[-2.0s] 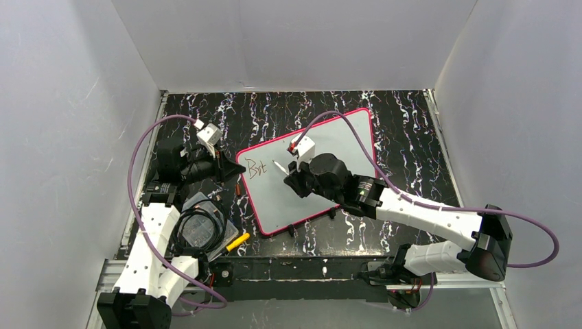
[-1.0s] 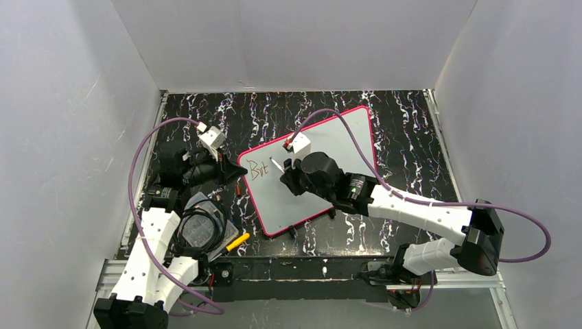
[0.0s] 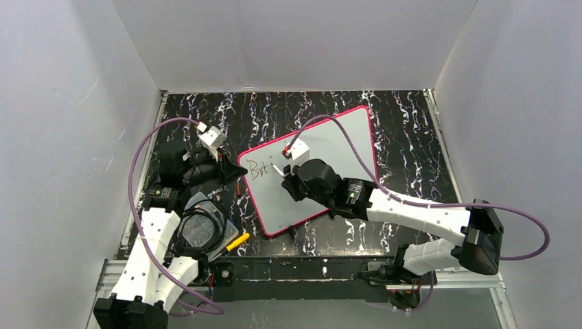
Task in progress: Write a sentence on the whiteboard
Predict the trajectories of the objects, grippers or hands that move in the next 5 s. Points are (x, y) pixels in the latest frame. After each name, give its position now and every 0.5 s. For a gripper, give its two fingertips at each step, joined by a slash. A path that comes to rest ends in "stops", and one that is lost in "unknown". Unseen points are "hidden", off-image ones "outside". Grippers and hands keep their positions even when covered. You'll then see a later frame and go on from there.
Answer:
robot's right gripper: (284, 181)/(285, 180) (282, 185)/(283, 184) (285, 184)/(286, 183) (284, 181)/(286, 180) (286, 188)/(287, 187) (281, 193)/(283, 192) (281, 176)/(283, 175) (281, 175)/(283, 174) (283, 180)/(284, 179) (286, 187)/(288, 186) (285, 181)/(286, 180)

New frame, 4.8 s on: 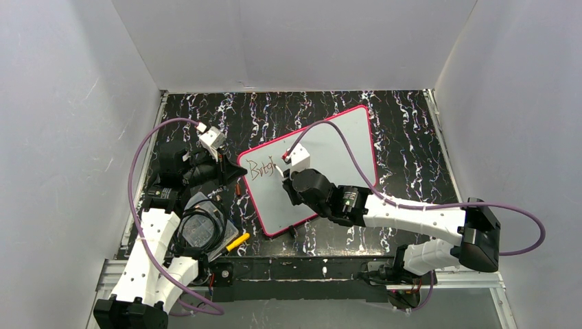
white marker pen: (285, 177) (283, 172) (284, 172) (288, 177) (294, 174) (295, 171) (296, 167) (291, 165) (291, 167) (293, 176) (298, 173)
robot's right gripper: (285, 183)/(287, 182) (285, 179)/(287, 178) (286, 179)/(287, 178) (288, 184)/(290, 183) (293, 181)/(295, 180) (291, 181)/(292, 180) (296, 173)/(298, 172) (291, 170)/(292, 169) (291, 172)/(293, 171) (293, 182)/(294, 182) (297, 179)/(298, 178)

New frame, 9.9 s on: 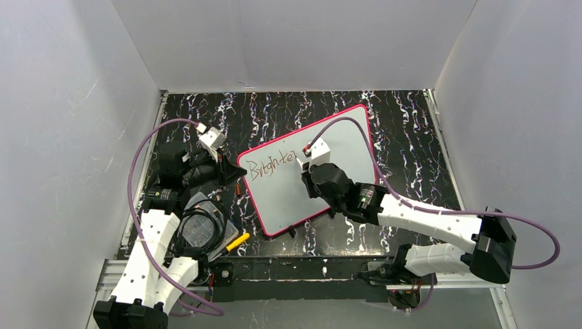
white marker pen: (304, 169) (305, 170) (301, 166) (302, 164) (307, 162) (317, 159) (318, 161) (322, 158) (323, 156) (320, 158) (320, 161)
robot's right gripper: (305, 176)/(306, 175) (305, 177)/(307, 176) (304, 171)/(305, 171) (305, 169)/(307, 168) (306, 168)/(308, 167) (319, 163)/(321, 162) (318, 166)/(319, 165) (321, 163)/(323, 163) (322, 161)/(324, 160) (319, 162)/(321, 161) (319, 168)/(321, 168)

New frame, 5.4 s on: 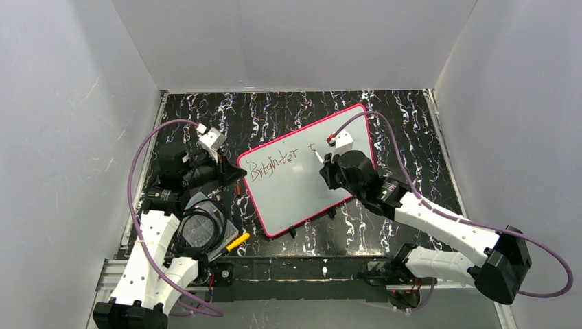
white marker pen: (323, 164) (322, 152) (323, 157) (324, 159) (324, 158) (325, 156) (327, 160) (330, 158) (328, 155) (328, 158) (329, 159)
robot's right gripper: (322, 169)/(324, 169) (322, 157)/(323, 156) (322, 159)/(324, 158) (324, 168)/(325, 168) (323, 163)/(325, 162) (324, 161)/(326, 160) (327, 167)/(329, 166) stops

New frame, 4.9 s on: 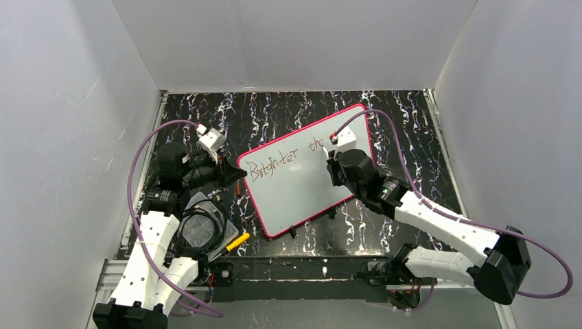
white marker pen: (329, 160) (327, 155) (330, 158) (333, 155) (333, 153) (332, 154) (333, 157) (333, 153) (334, 151) (335, 155) (334, 149)
robot's right gripper: (330, 165)/(331, 164) (328, 158)/(330, 158) (331, 165)/(332, 164) (335, 160)/(336, 160) (333, 157)/(335, 156) (333, 161)/(334, 160) (333, 163)/(334, 162) (333, 155)/(334, 154) (334, 155)/(336, 154) (335, 161)/(337, 161) (334, 153)/(335, 153)

